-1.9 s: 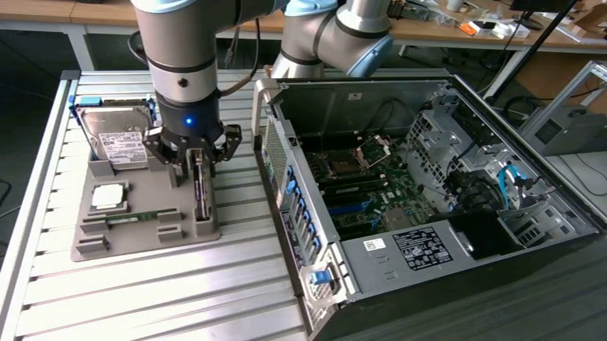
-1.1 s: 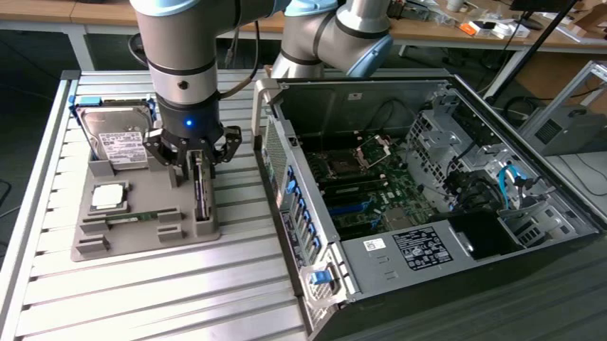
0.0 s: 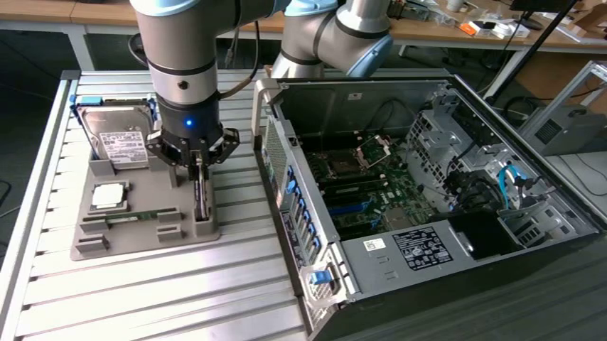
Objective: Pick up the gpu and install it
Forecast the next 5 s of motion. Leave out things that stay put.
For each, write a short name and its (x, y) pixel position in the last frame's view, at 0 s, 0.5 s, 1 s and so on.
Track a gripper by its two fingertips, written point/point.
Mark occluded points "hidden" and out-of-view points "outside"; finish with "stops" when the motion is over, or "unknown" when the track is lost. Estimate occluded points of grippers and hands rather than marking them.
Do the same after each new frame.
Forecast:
graphics card: (200, 187) (200, 187) (200, 187) (200, 186) (200, 184) (200, 182) (200, 181) (199, 179) (199, 178) stops
gripper: (204, 174)/(193, 175) (204, 174)/(193, 175) (204, 174)/(193, 175) (204, 174)/(193, 174) (203, 172)/(193, 173) (203, 170)/(193, 171) (203, 169)/(192, 169) (203, 167)/(192, 167) (203, 165)/(192, 166) stops

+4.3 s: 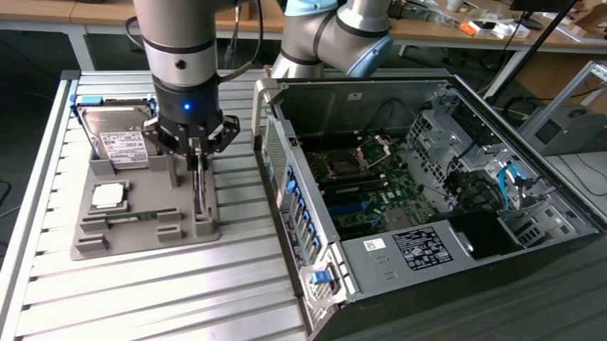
graphics card: (199, 176) (199, 174) (198, 172) (198, 170) (198, 167) (197, 165) (197, 162) (197, 159) (197, 156) (196, 153) (195, 151)
gripper: (203, 164)/(192, 165) (203, 163)/(192, 163) (203, 160)/(191, 161) (202, 158)/(191, 158) (202, 155)/(191, 156) (202, 153)/(191, 154) (202, 151)/(190, 152) (202, 148)/(190, 149) (202, 146)/(190, 146) (201, 143)/(189, 143) (201, 139)/(189, 140)

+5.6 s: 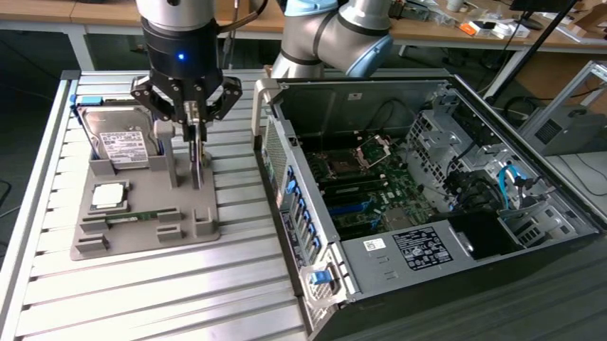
graphics card: (194, 146) (194, 143) (194, 140) (193, 136) (193, 132) (193, 127) (193, 123) (192, 119) (192, 115) (192, 110) (191, 107)
gripper: (201, 135)/(189, 136) (201, 132)/(188, 133) (200, 129)/(188, 130) (200, 126)/(188, 127) (200, 122)/(187, 123) (200, 119)/(187, 119) (199, 115)/(186, 115) (199, 110)/(186, 110) (199, 106)/(185, 106) (198, 102)/(185, 102) (198, 98)/(184, 98)

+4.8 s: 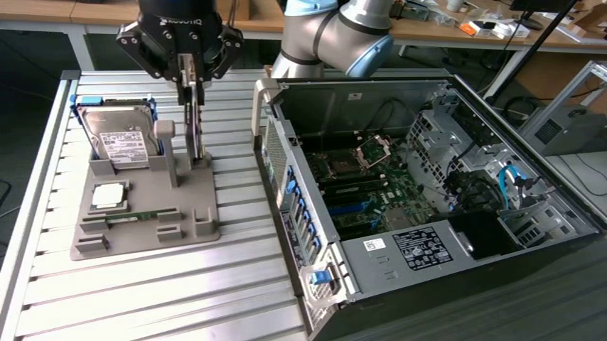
graphics card: (192, 108) (191, 104) (191, 101) (191, 97) (190, 93) (190, 92) (190, 92) (191, 93) (195, 94) (199, 95) (202, 95)
gripper: (198, 100)/(185, 100) (198, 95)/(184, 95) (198, 92)/(184, 92) (197, 88)/(183, 88) (197, 85)/(183, 84) (197, 83)/(183, 83) (197, 83)/(183, 83) (198, 84)/(184, 84) (202, 86)/(187, 86) (206, 86)/(192, 86) (209, 86)/(195, 86)

